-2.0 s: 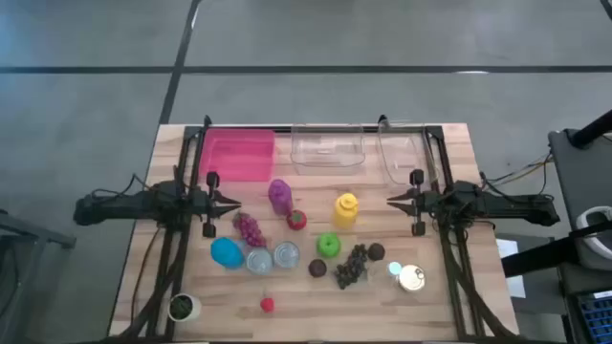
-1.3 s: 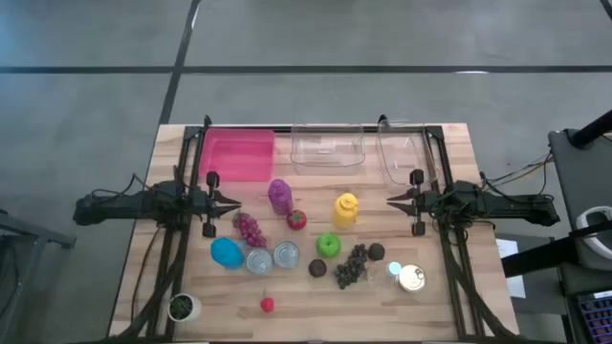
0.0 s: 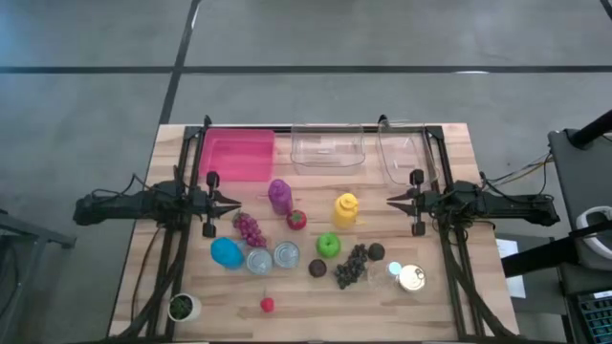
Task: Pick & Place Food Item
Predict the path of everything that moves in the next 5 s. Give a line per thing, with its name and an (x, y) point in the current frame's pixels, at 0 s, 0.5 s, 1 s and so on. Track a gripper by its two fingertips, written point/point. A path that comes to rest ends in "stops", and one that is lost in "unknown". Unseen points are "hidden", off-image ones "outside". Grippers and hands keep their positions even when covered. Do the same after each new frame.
robot's right gripper: (387, 203)/(387, 201) (387, 203)/(387, 201) (387, 203)/(387, 201) (391, 196)/(391, 194) (405, 186)/(405, 184) (410, 199)/(410, 197) (409, 204)/(408, 202) (416, 215)/(415, 213) (417, 230)/(416, 228) stops

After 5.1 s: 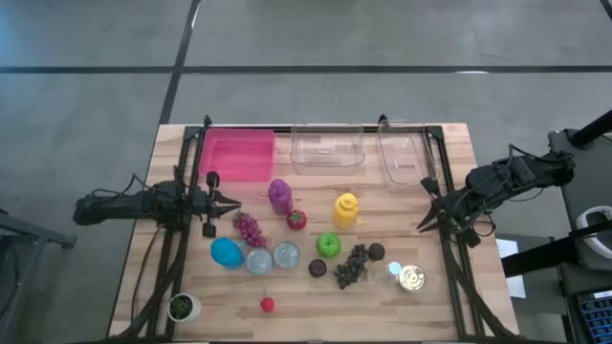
robot's right gripper: (418, 233)/(417, 231) (418, 232)/(416, 230) (418, 232)/(416, 230) (420, 235)/(415, 228) (425, 242)/(410, 222) (428, 246)/(408, 219) (428, 246)/(408, 218) (427, 246)/(407, 218) (418, 254)/(398, 227) (414, 266)/(390, 241) (403, 272)/(380, 247)

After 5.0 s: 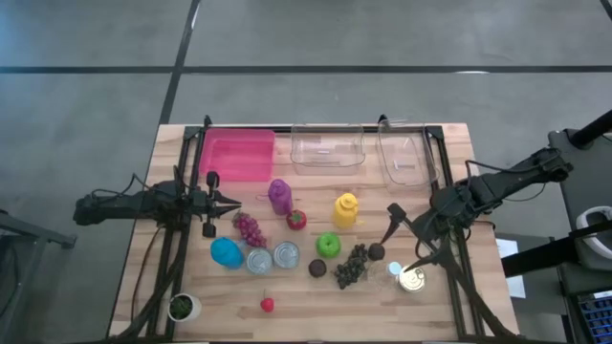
robot's right gripper: (403, 272)/(380, 247) (404, 285)/(379, 260) (403, 286)/(378, 261) (403, 286)/(378, 260) (402, 286)/(377, 261) (400, 287)/(376, 262) (399, 287)/(375, 263) (395, 284)/(381, 271) stops

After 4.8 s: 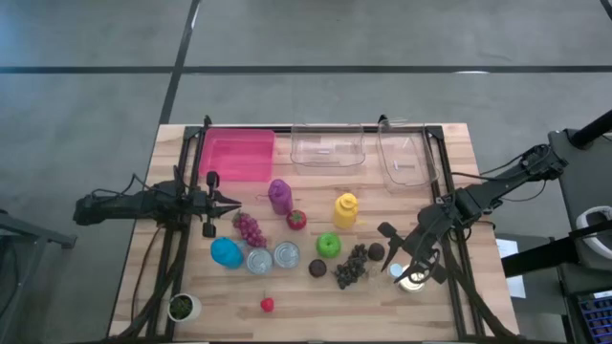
clear plastic bottle with white cap: (383, 274) (383, 274) (383, 274) (383, 274) (382, 273) (384, 269) (383, 257) (384, 234) (389, 206) (399, 163) (406, 145)
robot's right gripper: (393, 282)/(383, 273) (392, 282)/(383, 273) (392, 282)/(383, 273) (392, 281)/(382, 272) (392, 281)/(382, 272) (395, 278)/(385, 268) (397, 263)/(388, 251) (396, 229)/(390, 216) (397, 194)/(395, 182) (402, 146)/(407, 136) (412, 121)/(421, 115)

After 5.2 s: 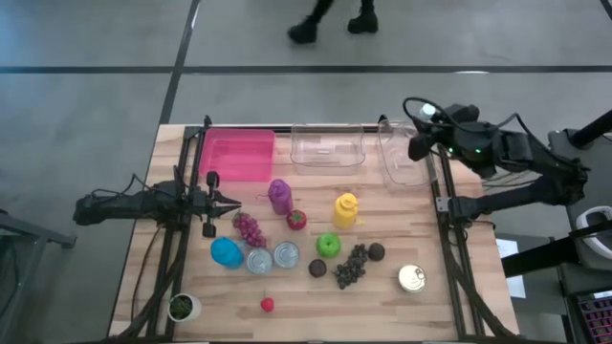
robot's right gripper: (414, 117)/(423, 112) (422, 111)/(433, 109) (417, 109)/(428, 108) (420, 112)/(430, 113) (420, 115)/(430, 115) (418, 115)/(433, 115) (419, 109)/(437, 110) (421, 109)/(437, 107) (409, 123)/(422, 117) (408, 142)/(419, 134) (402, 165)/(412, 157)

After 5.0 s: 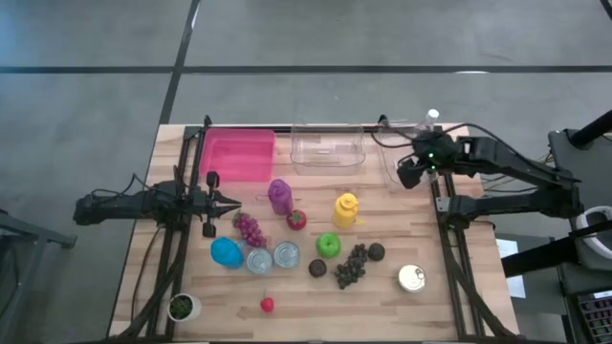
clear plastic bottle with white cap: (413, 140) (413, 140) (413, 140) (413, 140) (413, 136) (413, 131) (413, 127) stops
robot's right gripper: (402, 164)/(412, 156) (407, 162)/(419, 156) (409, 160)/(421, 156) (410, 158)/(423, 155) (411, 153)/(424, 150) (409, 149)/(422, 147) (412, 146)/(425, 144) (412, 143)/(425, 141) (411, 145)/(423, 143) (411, 147)/(423, 144) (401, 155)/(411, 150)

